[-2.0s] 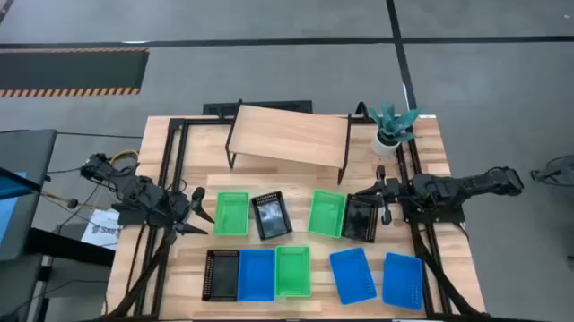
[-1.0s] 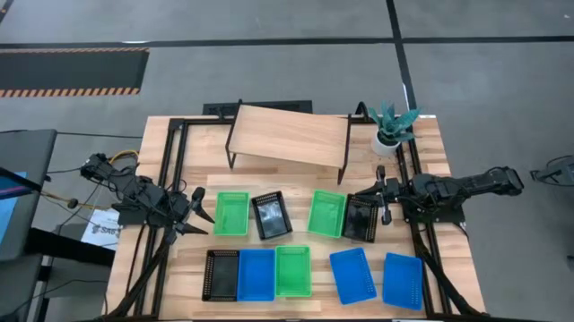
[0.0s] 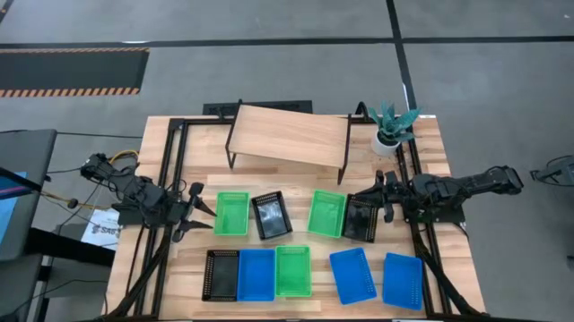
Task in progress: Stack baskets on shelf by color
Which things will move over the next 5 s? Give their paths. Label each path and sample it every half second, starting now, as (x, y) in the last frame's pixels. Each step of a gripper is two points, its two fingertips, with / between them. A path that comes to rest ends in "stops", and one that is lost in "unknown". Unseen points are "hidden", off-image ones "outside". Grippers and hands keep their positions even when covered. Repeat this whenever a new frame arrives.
black plastic basket: (360, 218) (360, 218) (360, 218) (360, 218) (360, 218) (360, 218) (358, 217) (355, 214) (347, 198) (330, 164) (313, 129)
green plastic basket: (326, 214) (326, 214) (326, 214) (326, 214) (326, 214) (326, 214) (323, 212) (317, 210) stops
robot's left gripper: (217, 218)/(213, 228) (215, 205)/(211, 216) (211, 185)/(209, 195) (213, 173)/(213, 181) (223, 180)/(225, 188) (233, 188)/(236, 197) (233, 197)/(235, 206) (231, 197)/(233, 206) (231, 195)/(234, 204) (230, 192)/(234, 201) (229, 180)/(233, 188)
robot's right gripper: (355, 197)/(355, 195) (355, 195)/(355, 193) (357, 186)/(356, 184) (363, 182)/(363, 173) (366, 189)/(370, 182) (365, 201)/(372, 188) (362, 202)/(368, 190) (364, 199)/(365, 195) (364, 190)/(364, 190) (352, 146)/(352, 146) (315, 105)/(315, 105)

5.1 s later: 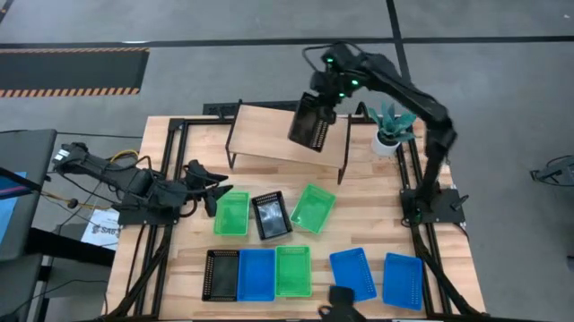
black plastic basket: (309, 123) (303, 130) (299, 135) (299, 135) (299, 135) stops
robot's right gripper: (309, 107)/(310, 107) (303, 116)/(304, 114) (303, 114)/(305, 105) (319, 126)/(322, 120) (325, 146)/(326, 145) (309, 141)/(309, 140) (317, 140)/(317, 139) (327, 144)/(327, 143) (332, 145)/(332, 144) (330, 143)/(330, 142) (321, 142)/(321, 142)

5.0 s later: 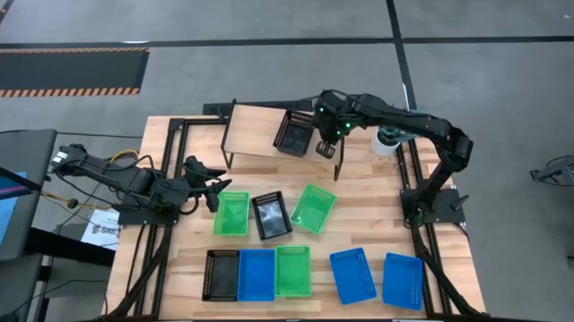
black plastic basket: (295, 132) (295, 132) (295, 132) (294, 132) (290, 132) (284, 131) (278, 129) (269, 129) (258, 128) (249, 128) (249, 128)
robot's right gripper: (321, 142)/(321, 142) (299, 202)/(298, 197) (284, 217)/(282, 204) (316, 154)/(318, 149) (307, 132)/(308, 129) (284, 122)/(285, 119) (291, 127)/(293, 124) (285, 127)/(287, 124) (267, 132)/(268, 130) (279, 153)/(280, 151) (277, 223)/(275, 214)

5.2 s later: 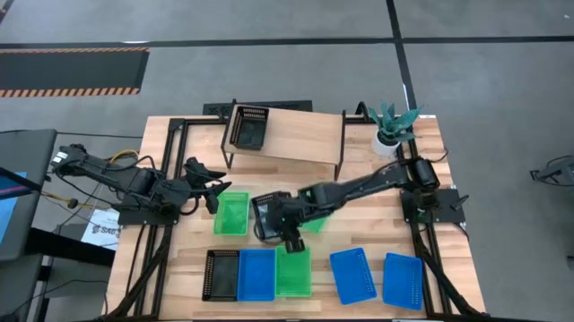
black plastic basket: (271, 216) (271, 216) (271, 216) (271, 216) (270, 211) (264, 176) (257, 124) (255, 112) (255, 114) (255, 117) (254, 123)
robot's right gripper: (276, 237)/(273, 225) (277, 246)/(274, 235) (279, 242)/(277, 232) (281, 240)/(279, 230) (275, 230)/(275, 230) (267, 205)/(267, 205) (255, 141)/(255, 141) (253, 135)/(253, 135) (253, 137)/(253, 136) (253, 141)/(254, 140) (253, 143)/(254, 138)

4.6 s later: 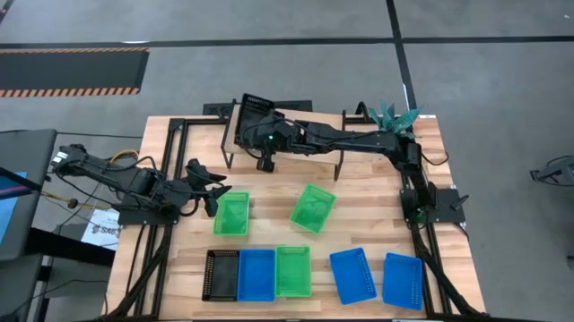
black plastic basket: (221, 276) (221, 276) (221, 276) (221, 276) (221, 276) (221, 276) (221, 276) (234, 276) (245, 275) stops
green plastic basket: (293, 271) (293, 271) (293, 271) (293, 271) (293, 271) (293, 271) (293, 271) (306, 269) (317, 268) stops
blue plastic basket: (257, 275) (257, 275) (257, 275) (257, 275) (257, 275) (257, 275) (257, 275) (269, 274) (281, 273) stops
robot's left gripper: (227, 178)/(231, 186) (227, 178)/(231, 186) (227, 192)/(229, 201) (220, 194)/(224, 202) (213, 210)/(215, 216) (209, 248)/(209, 248) (202, 274)/(202, 274) (223, 281)/(223, 281) (232, 275)/(232, 275) stops
robot's right gripper: (254, 141)/(254, 139) (253, 143)/(254, 137) (253, 161)/(255, 149) (239, 265)/(237, 250) (230, 295)/(228, 281) (262, 300)/(261, 288) (249, 300)/(248, 288) (248, 303)/(247, 291) (250, 314)/(248, 296) (253, 309)/(251, 293) (253, 304)/(251, 293)

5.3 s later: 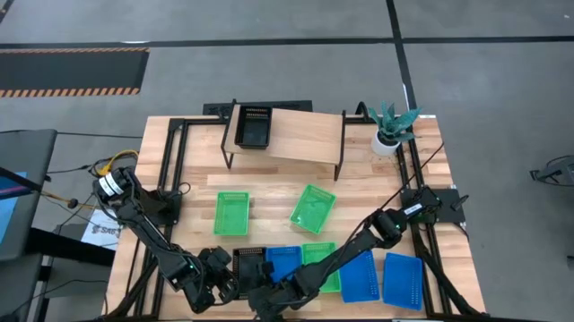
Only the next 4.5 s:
black plastic basket: (249, 273) (246, 265) (245, 232) (249, 160) (253, 116) (255, 119) (255, 125) stops
robot's left gripper: (235, 274)/(235, 274) (233, 273)/(233, 273) (220, 250)/(220, 250) (213, 232)/(213, 232) (211, 213)/(211, 216) (210, 207)/(212, 217) (210, 206)/(213, 216) (210, 206)/(213, 216) (210, 207)/(213, 216) (214, 215)/(217, 223)
robot's right gripper: (254, 302)/(253, 294) (250, 294)/(250, 293) (249, 263)/(249, 262) (244, 172)/(244, 172) (250, 133)/(250, 133) (256, 135)/(256, 133) (255, 141)/(255, 138) (254, 145)/(254, 135) (268, 176)/(269, 163) (293, 228)/(295, 215)

